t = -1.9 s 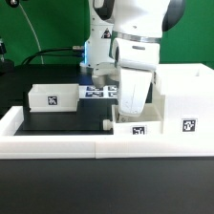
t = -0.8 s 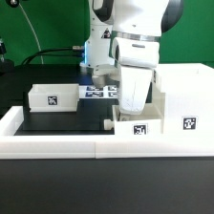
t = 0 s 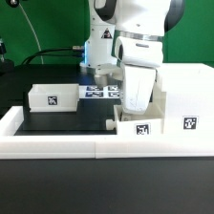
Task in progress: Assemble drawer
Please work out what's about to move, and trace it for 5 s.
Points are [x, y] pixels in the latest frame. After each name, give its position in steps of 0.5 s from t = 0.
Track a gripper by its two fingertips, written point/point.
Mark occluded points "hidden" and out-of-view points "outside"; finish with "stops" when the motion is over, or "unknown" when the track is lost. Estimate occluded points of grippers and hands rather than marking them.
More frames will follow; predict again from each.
white drawer with round knob: [138, 121] [138, 121] [137, 120] [137, 122] [137, 123] [137, 123] [137, 123] [137, 123] [142, 122] [146, 122] [146, 121]
gripper: [125, 122]/[125, 121] [125, 122]/[125, 121] [125, 122]/[125, 121] [124, 123]/[123, 116] [122, 106]/[121, 97] [99, 99]/[99, 91] [77, 106]/[77, 96] [85, 120]/[84, 108] [103, 128]/[104, 115] [119, 129]/[120, 116] [119, 129]/[122, 116]

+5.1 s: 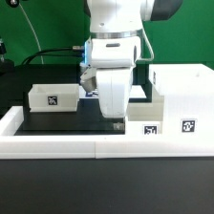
white drawer with round knob: [146, 121] [145, 121] [145, 121] [156, 122] [168, 122] [168, 122] [168, 122] [170, 122] [172, 122] stops
gripper: [119, 129]/[122, 116] [111, 130]/[109, 117] [110, 131]/[106, 117] [126, 130]/[119, 117] [139, 130]/[132, 116] [129, 131]/[124, 117] [128, 131]/[124, 118] [138, 131]/[134, 117] [127, 131]/[125, 117] [114, 126]/[114, 113] [98, 109]/[102, 98]

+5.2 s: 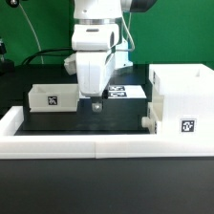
white drawer with round knob: [54, 98] [54, 98] [54, 98] [54, 98] [54, 98] [54, 98] [54, 98] [54, 97] [55, 97] [55, 97] [59, 97]
gripper: [98, 109]/[103, 99] [80, 104]/[99, 95] [66, 89]/[94, 85] [67, 89]/[97, 86] [65, 87]/[94, 85] [58, 88]/[87, 86] [59, 88]/[88, 86] [65, 95]/[92, 93] [66, 98]/[93, 97] [69, 98]/[89, 97] [78, 97]/[80, 97]

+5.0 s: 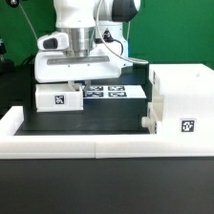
white drawer with round knob: [59, 97] [63, 92] [68, 87] [73, 88] [79, 92] [93, 93] [100, 93] [108, 97] [117, 101] [124, 103] [128, 102]
gripper: [78, 97]/[80, 97] [78, 97]/[80, 97] [85, 87]/[87, 86] [96, 86]/[98, 86] [92, 89]/[93, 89] [95, 91]/[96, 90] [93, 91]/[93, 91] [103, 96]/[103, 96] [106, 99]/[106, 98] [114, 100]/[114, 100] [113, 100]/[113, 100]

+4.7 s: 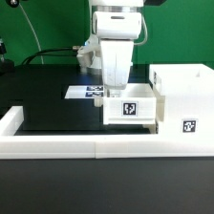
white drawer with round knob: [128, 104] [128, 100] [128, 99] [130, 101] [132, 102] [137, 101] [139, 102] [141, 102] stops
gripper: [114, 100]/[114, 100] [114, 97]/[114, 97] [114, 95]/[114, 95] [117, 97]/[116, 97] [117, 98]/[117, 98] [121, 98]/[120, 97] [121, 99]/[120, 98] [127, 99]/[126, 98] [127, 99]/[126, 94] [119, 80]/[118, 72] [81, 89]/[81, 80]

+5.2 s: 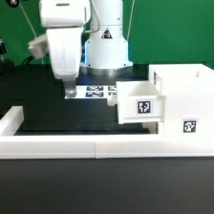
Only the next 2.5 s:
white drawer with round knob: [141, 102] [141, 102] [143, 102] [151, 101] [161, 101] [170, 101]
gripper: [70, 95]/[72, 85] [79, 108]/[81, 96] [98, 110]/[101, 97] [117, 110]/[119, 97] [118, 110]/[121, 97] [135, 109]/[136, 96]

